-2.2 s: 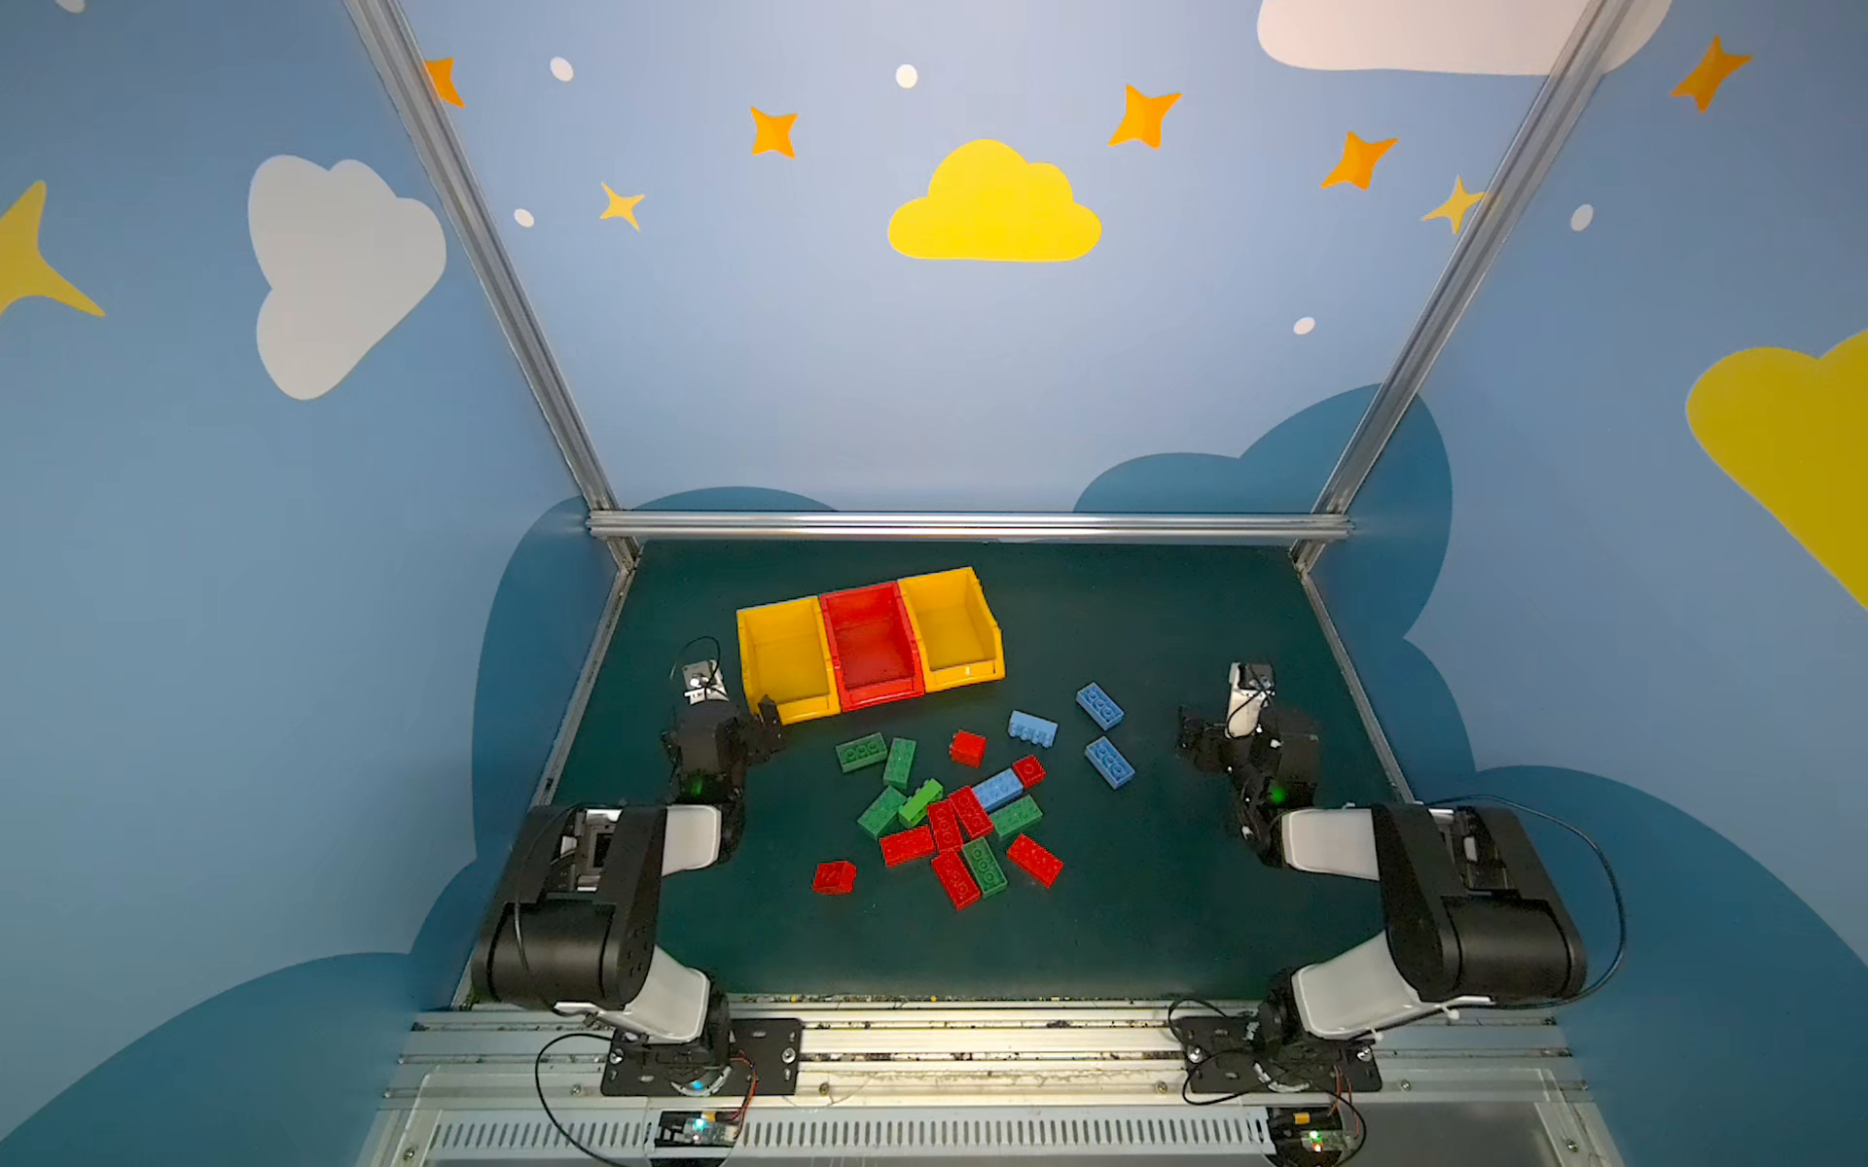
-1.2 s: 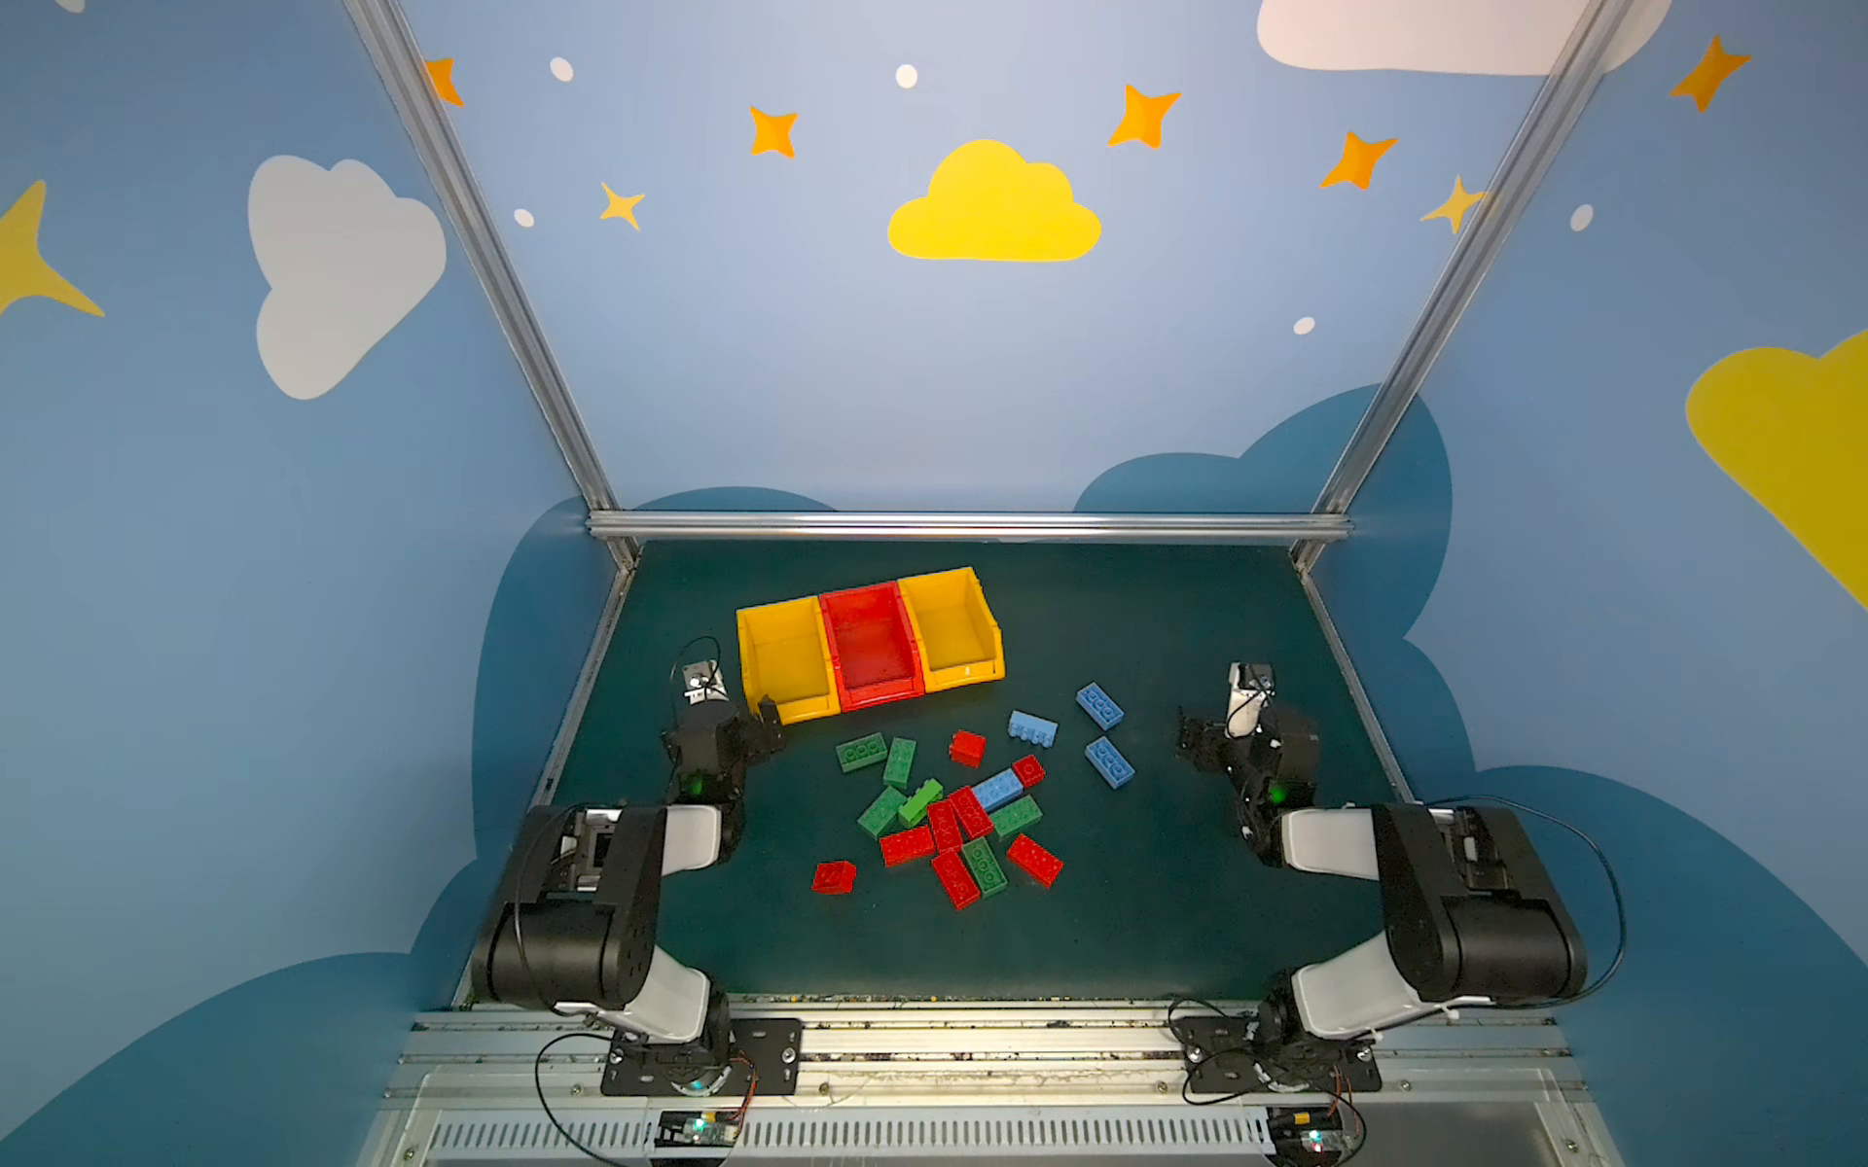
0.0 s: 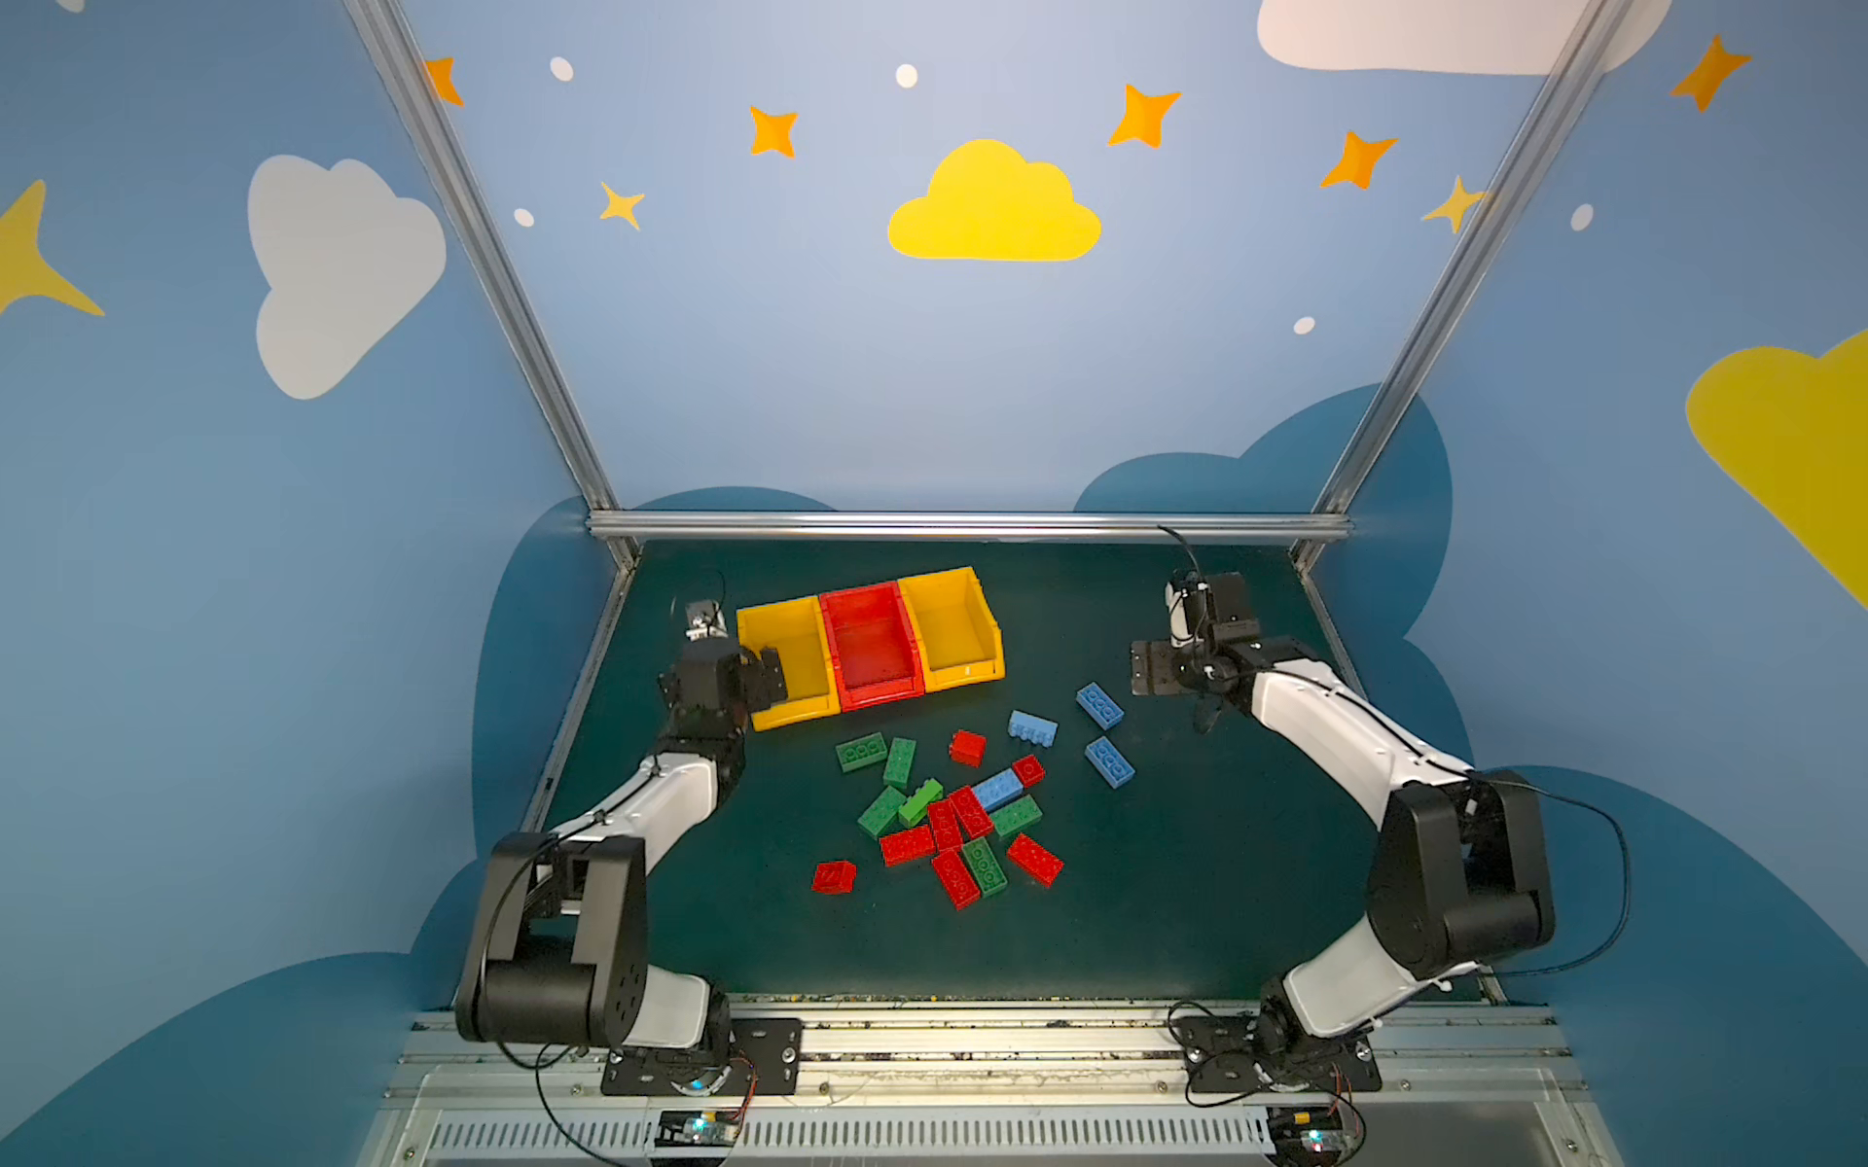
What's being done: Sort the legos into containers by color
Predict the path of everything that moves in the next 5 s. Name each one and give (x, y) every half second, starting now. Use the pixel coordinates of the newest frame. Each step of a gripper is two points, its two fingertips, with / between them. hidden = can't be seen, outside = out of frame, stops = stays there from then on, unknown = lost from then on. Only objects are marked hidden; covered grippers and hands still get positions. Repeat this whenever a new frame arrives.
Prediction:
blue lego brick: (1030, 729) (1030, 729) (1030, 729) (1030, 729) (1032, 729) (1036, 723) (984, 619) (931, 621) (879, 624) (867, 659) hidden
left gripper: (776, 651)/(785, 700) (851, 667)/(853, 718) (907, 682)/(905, 733) (892, 688)/(892, 738) (887, 686)/(887, 738) (883, 685)/(884, 735) (867, 677)/(873, 726) (838, 680)/(848, 728) (808, 683)/(823, 729) (840, 679)/(852, 727) (969, 677)/(960, 729)
right gripper: (1135, 645)/(1135, 691) (1088, 667)/(1096, 713) (1043, 687)/(1058, 729) (1014, 695)/(1033, 732) (1020, 710)/(1042, 740) (1024, 708)/(1042, 729) (975, 613)/(989, 633) (927, 614)/(938, 636) (879, 616)/(887, 639) (911, 612)/(923, 652) (1077, 619)/(1080, 659)

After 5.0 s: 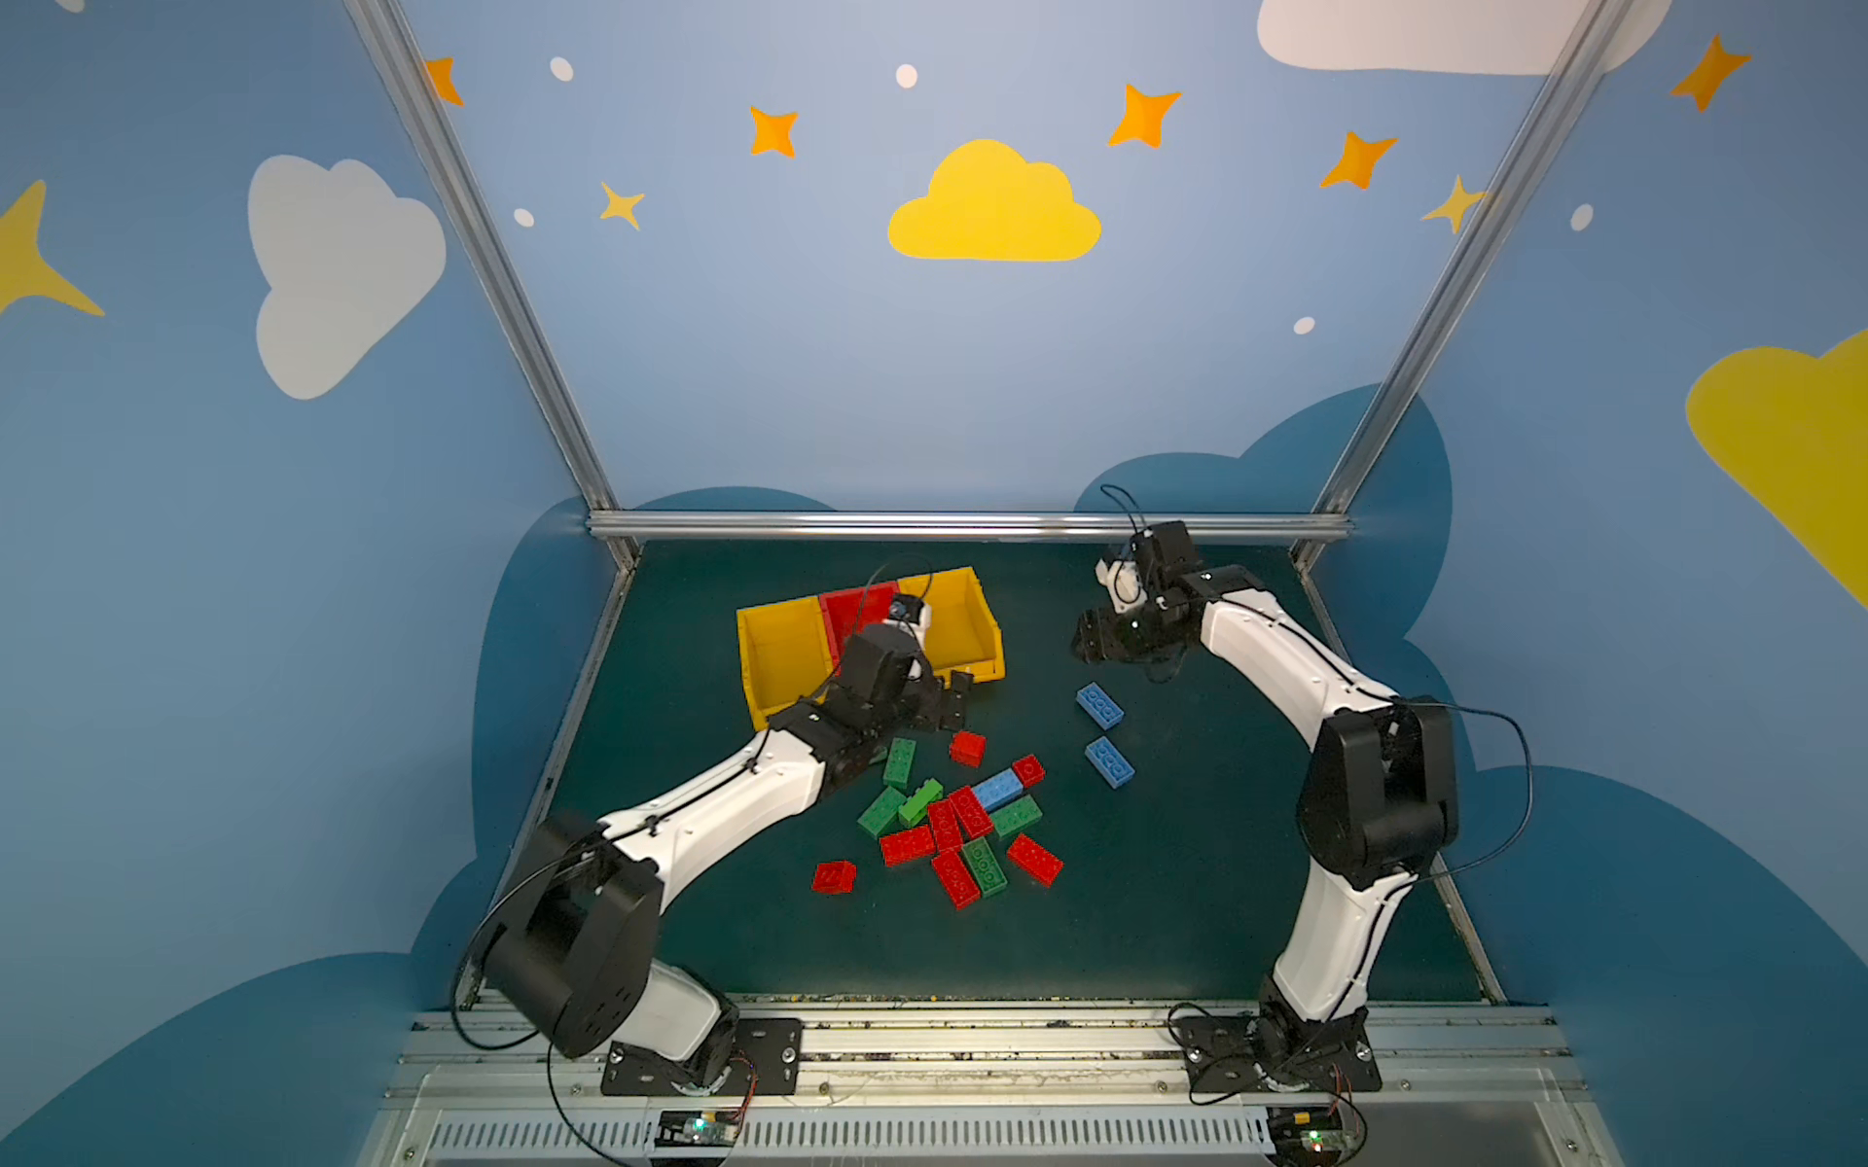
blue lego brick: (1097, 703) (1097, 703) (1097, 703) (1087, 710) (1021, 669) (935, 629) (879, 645) stops
left gripper: (969, 677)/(960, 729) (996, 686)/(984, 736) (1022, 695)/(1008, 743) (1021, 689)/(1011, 735) (942, 694)/(941, 745) (856, 706)/(866, 761) (813, 721)/(830, 776) (855, 711)/(866, 767) (936, 710)/(937, 765) (1016, 715)/(1007, 770) (984, 724)/(978, 779)
right gripper: (1077, 619)/(1080, 659) (1077, 649)/(1088, 686) (1077, 680)/(1096, 712) (1071, 697)/(1092, 714) (1006, 654)/(1022, 675) (925, 616)/(936, 639) (873, 609)/(887, 641) (903, 605)/(920, 647) (992, 661)/(1011, 702) (1086, 732)/(1106, 770) (1092, 756)/(1115, 773)

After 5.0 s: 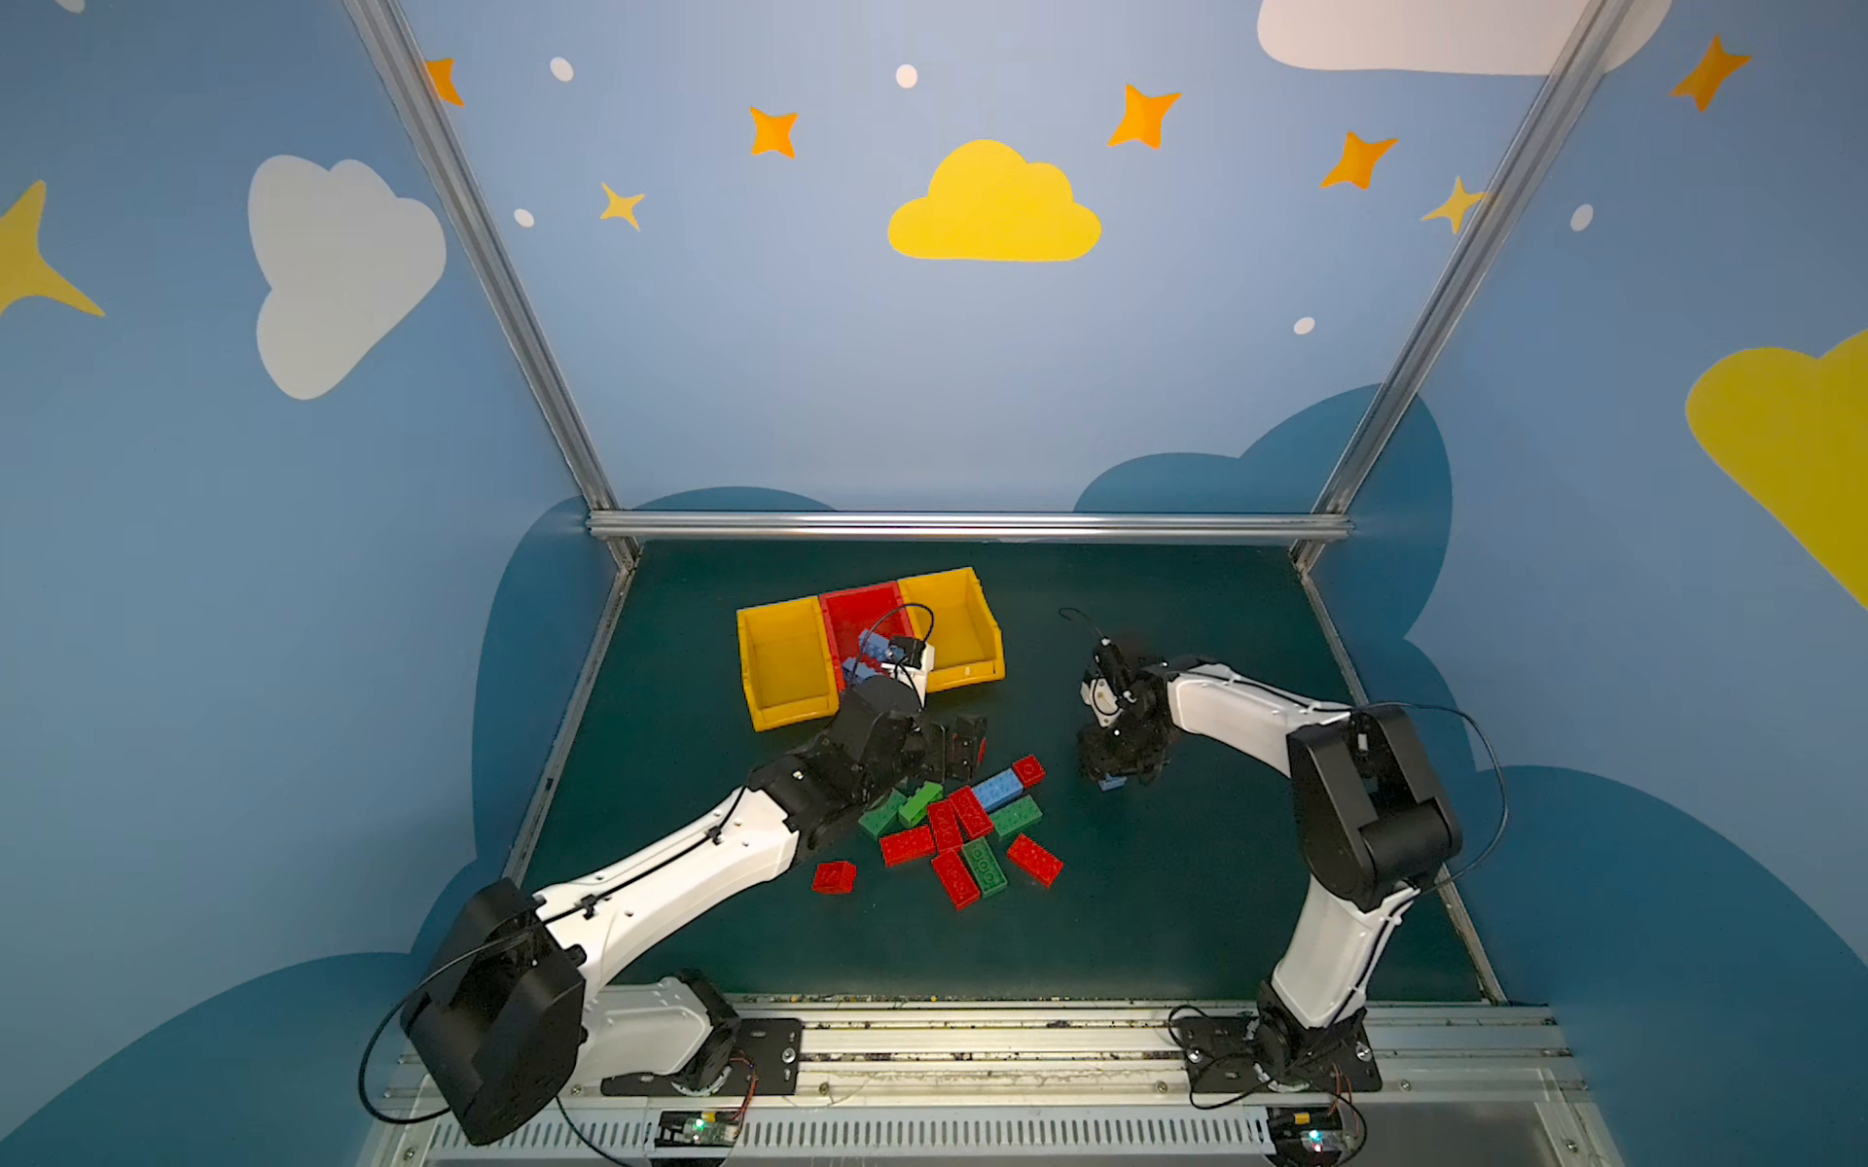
blue lego brick: (1109, 764) (1038, 718) (928, 640) (873, 643) stops
left gripper: (984, 724)/(978, 779) (932, 720)/(932, 775) (872, 716)/(878, 771) (842, 711)/(854, 766) (883, 702)/(885, 754) (971, 730)/(956, 776) (1028, 768)/(1002, 807) (1030, 782)/(1005, 813) (1013, 788)/(995, 811) (1010, 783)/(992, 808) (962, 706)/(952, 734)
right gripper: (1092, 756)/(1115, 773) (1027, 705)/(1045, 726) (926, 627)/(935, 652) (865, 615)/(878, 645) (934, 601)/(946, 642) (1069, 650)/(1075, 695) (1141, 725)/(1145, 772) (1160, 751)/(1166, 799) stops

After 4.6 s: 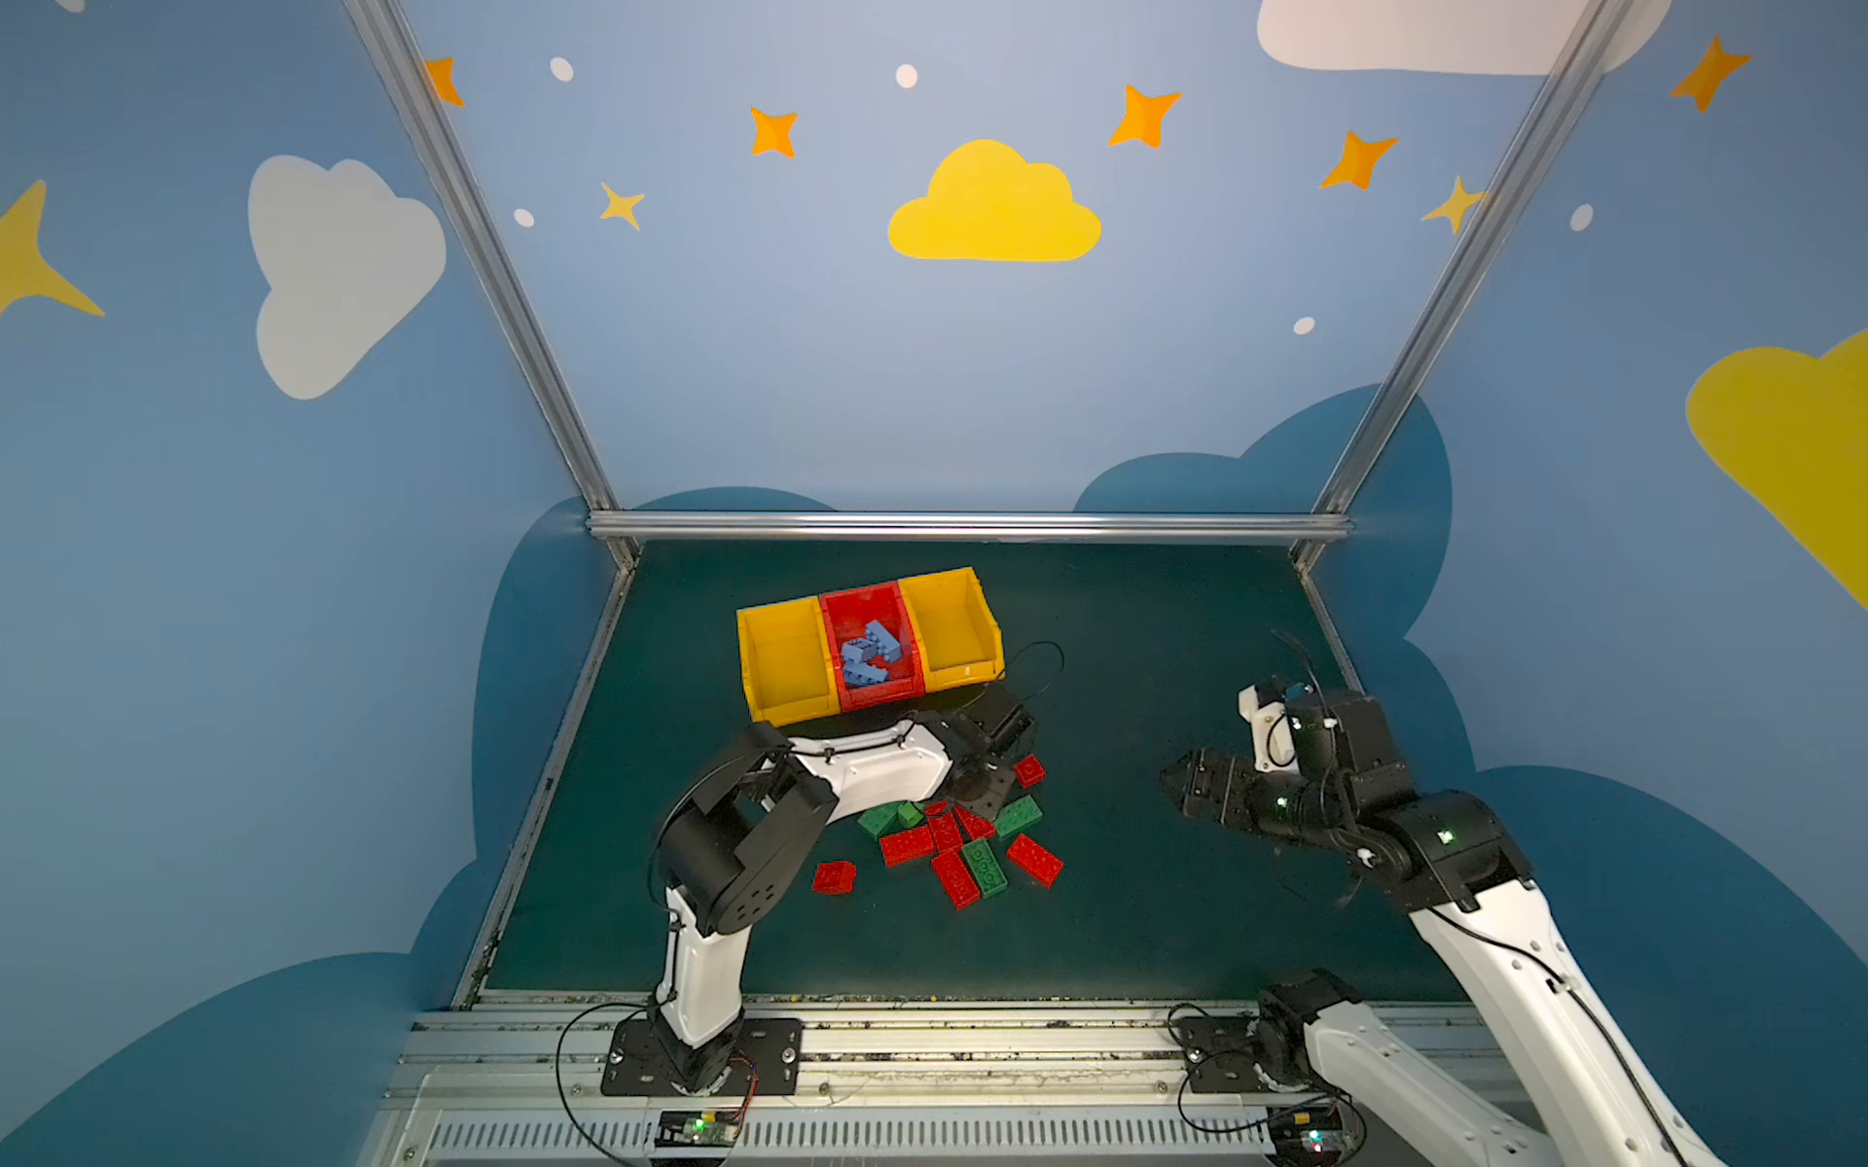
small red lego brick: hidden hidden (969, 744) (969, 744) (969, 744) (969, 744) (969, 744) (972, 747) (976, 745) (971, 676) (950, 625)
left gripper: (1010, 782)/(992, 808) (950, 687)/(941, 715) (902, 613)/(899, 645) (907, 604)/(906, 647) (890, 630)/(893, 680) (850, 690)/(858, 743) (821, 723)/(833, 777) (806, 732)/(821, 785) (818, 716)/(830, 771) (828, 698)/(838, 752) (834, 686)/(842, 739)
right gripper: (1167, 759)/(1173, 808) (1164, 750)/(1168, 799) (1159, 738)/(1162, 785) (1141, 724)/(1142, 770) (1080, 703)/(1080, 748) (986, 705)/(996, 747) (947, 716)/(971, 749) (951, 728)/(980, 747) (960, 729)/(985, 743) (958, 661)/(976, 678) (935, 612)/(948, 636)

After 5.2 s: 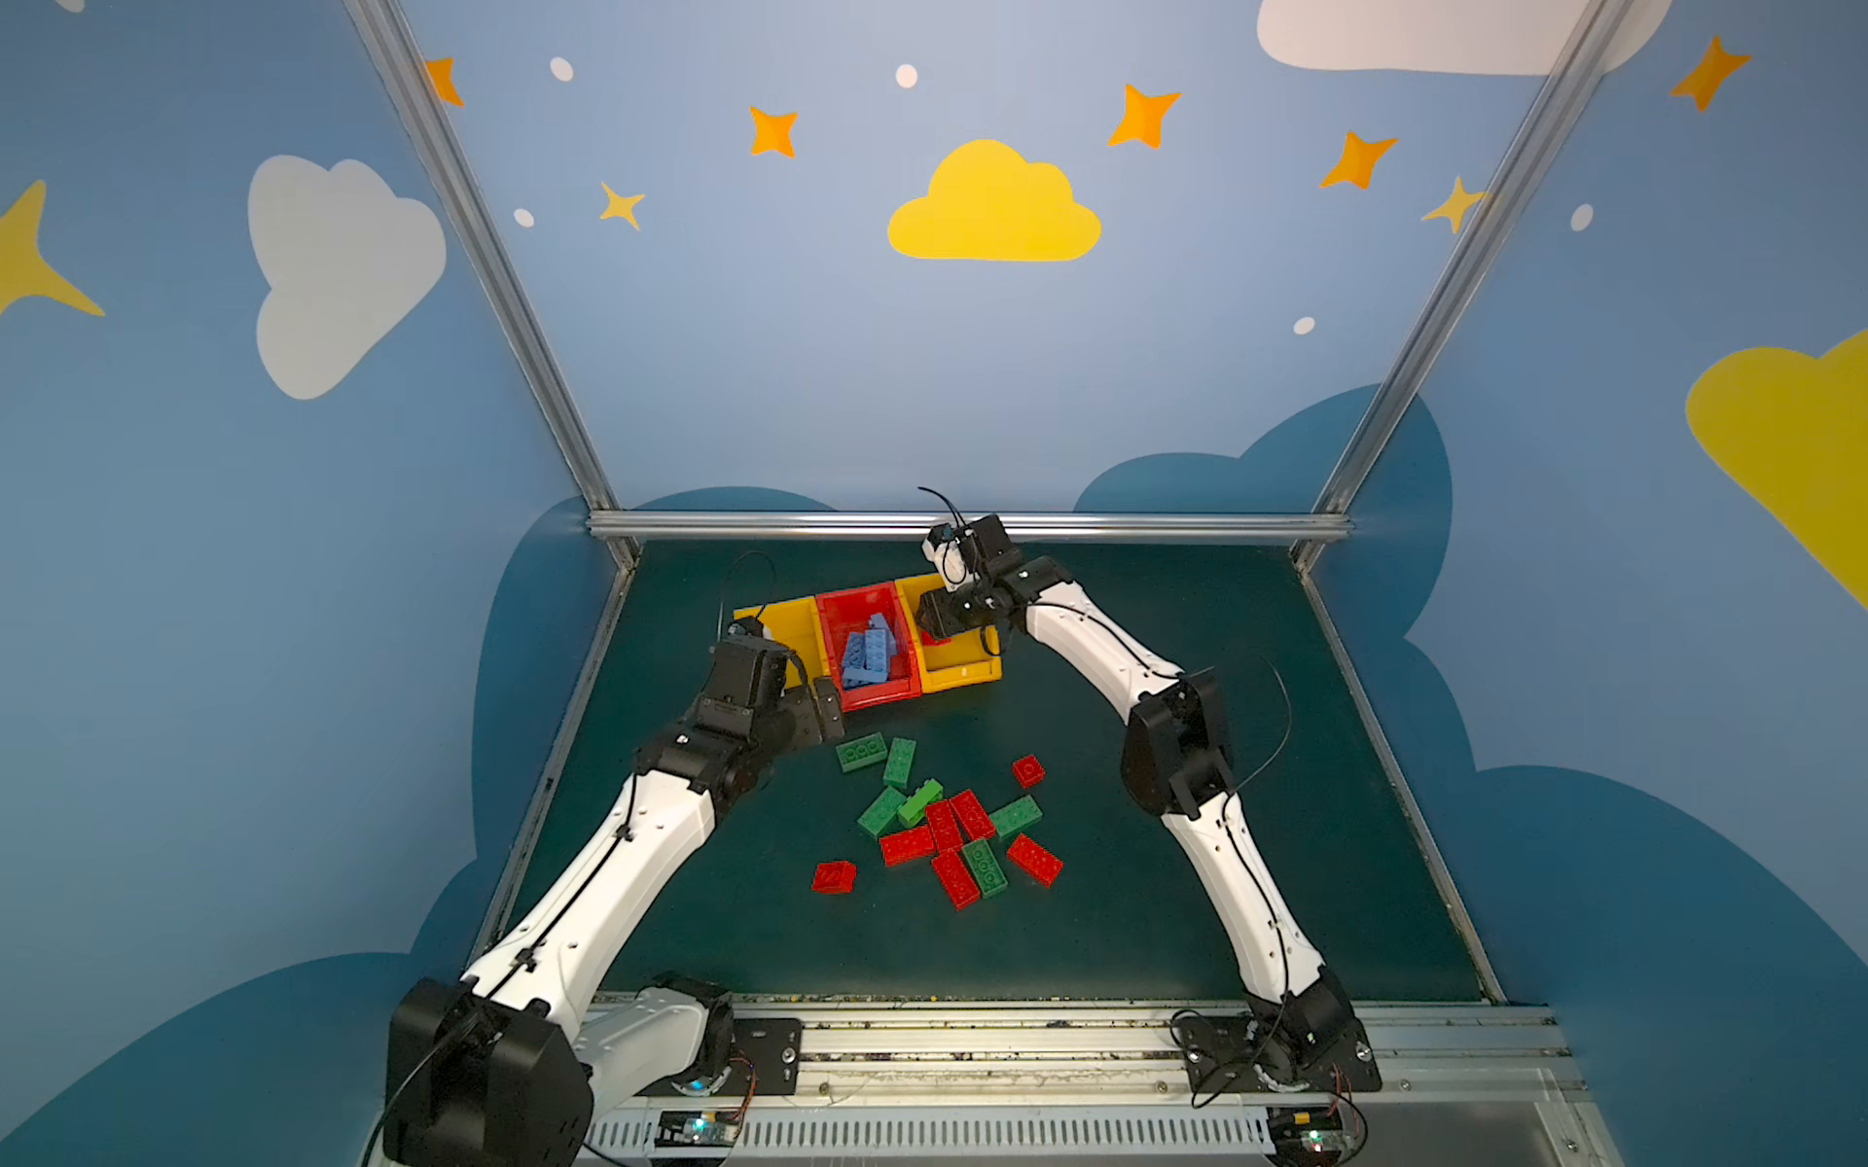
small red lego brick: (1027, 770) (1027, 770) (1027, 770) (1027, 770) (1027, 770) (1011, 738) (969, 657) (938, 642) stops
left gripper: (835, 683)/(844, 735) (856, 679)/(864, 735) (906, 719)/(910, 774) (913, 733)/(916, 788) (907, 738)/(911, 794) (901, 733)/(907, 788) (893, 719)/(898, 774) (875, 711)/(883, 764) (880, 707)/(887, 761) (910, 730)/(915, 789) (942, 755)/(942, 813)
right gripper: (922, 610)/(934, 636) (950, 618)/(966, 659) (1007, 723)/(1027, 761) (1011, 749)/(1034, 780) (1005, 756)/(1030, 780) (994, 731)/(1014, 750) (956, 649)/(972, 669) (920, 617)/(937, 648) (932, 617)/(947, 654) (992, 686)/(1010, 724) (1024, 807)/(1045, 846)

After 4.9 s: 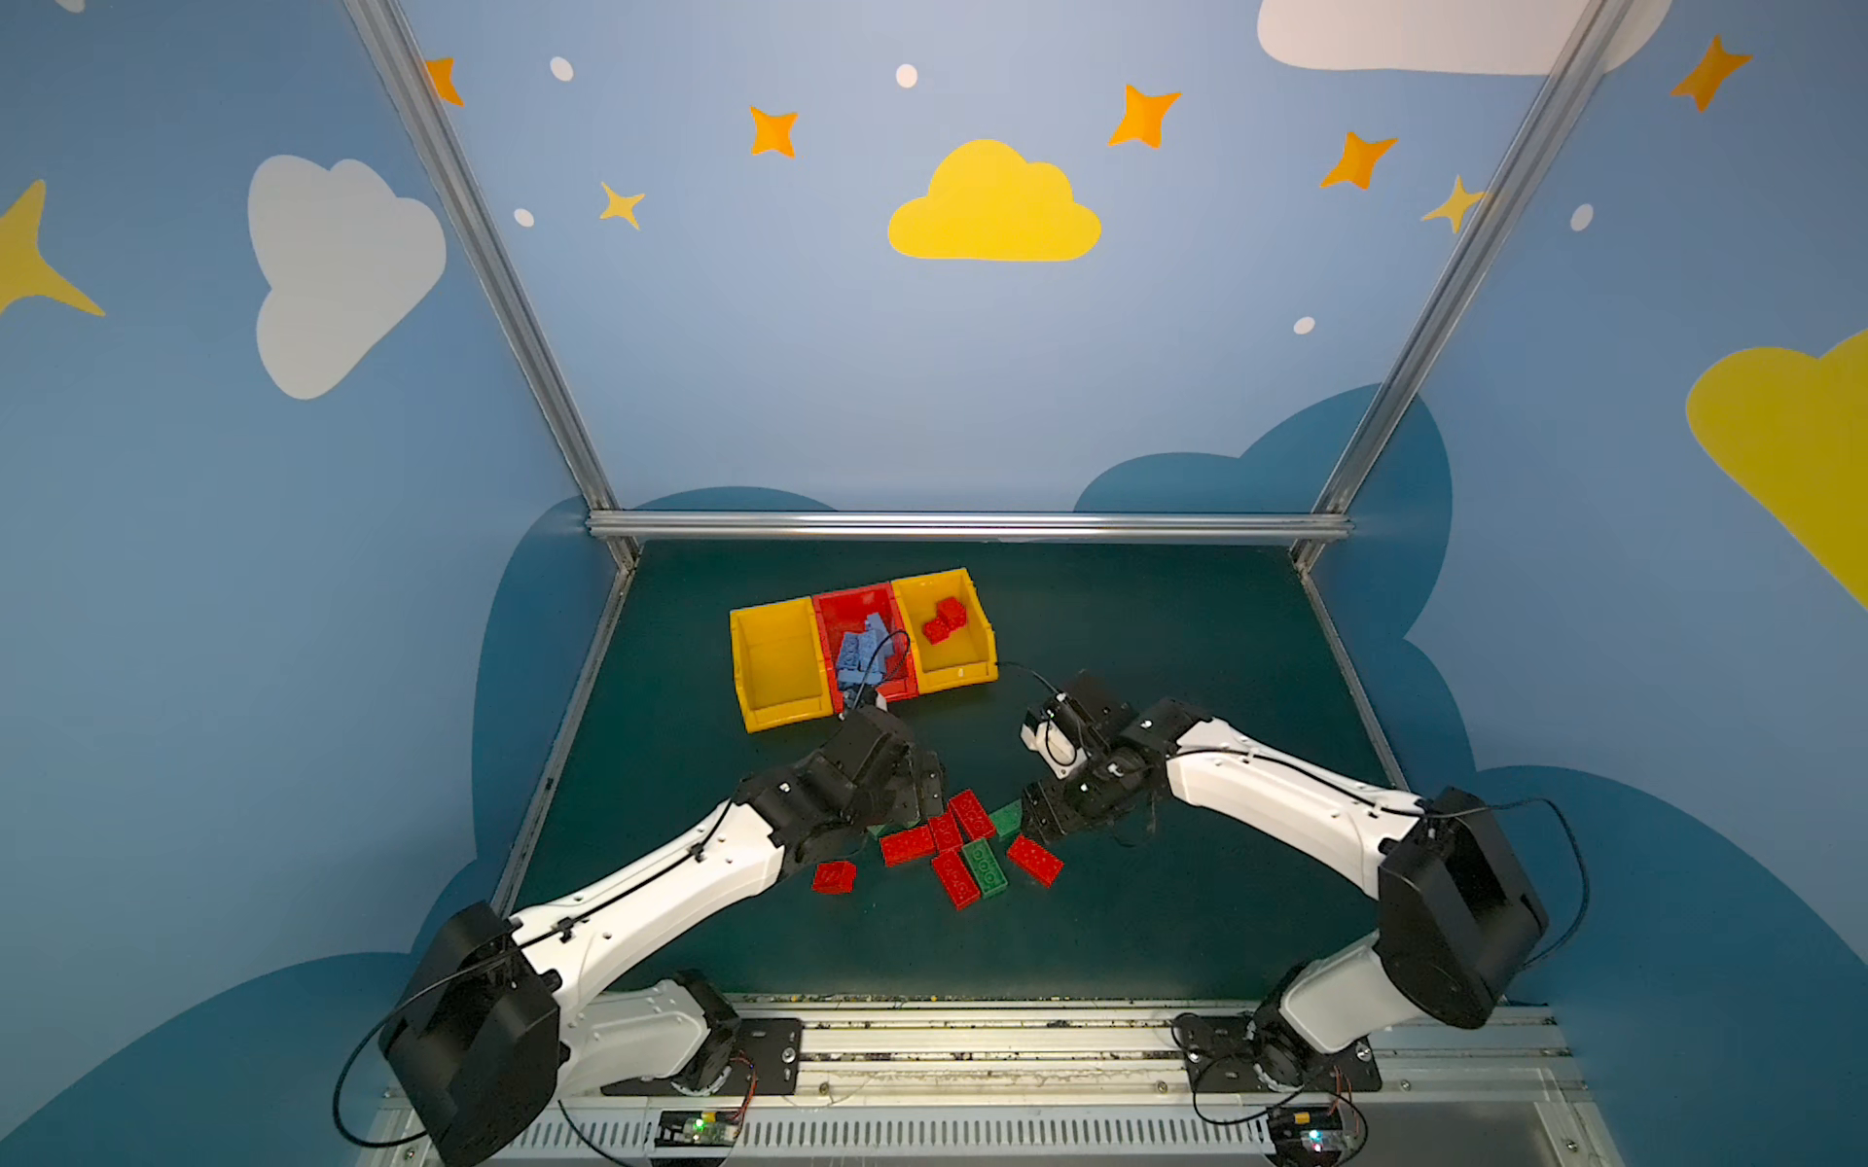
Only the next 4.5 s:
long red lego brick: (1033, 861) (1033, 861) (1033, 865) (1033, 863) (1026, 833) (1019, 778) (993, 684) (954, 613) (951, 627) (959, 638)
left gripper: (940, 756)/(940, 814) (954, 753)/(954, 808) (948, 751)/(950, 806) (936, 750)/(944, 804) (924, 748)/(933, 802) (917, 734)/(924, 790) (911, 717)/(917, 773) (890, 707)/(896, 760) (890, 706)/(896, 759) (893, 744)/(899, 799)
right gripper: (1024, 802)/(1045, 843) (1022, 834)/(1048, 866) (1009, 845)/(1037, 873) (1009, 846)/(1036, 868) (1008, 814)/(1032, 833) (1004, 757)/(1028, 778) (984, 664)/(1002, 687) (948, 600)/(963, 626) (928, 597)/(945, 634) (971, 616)/(986, 656)

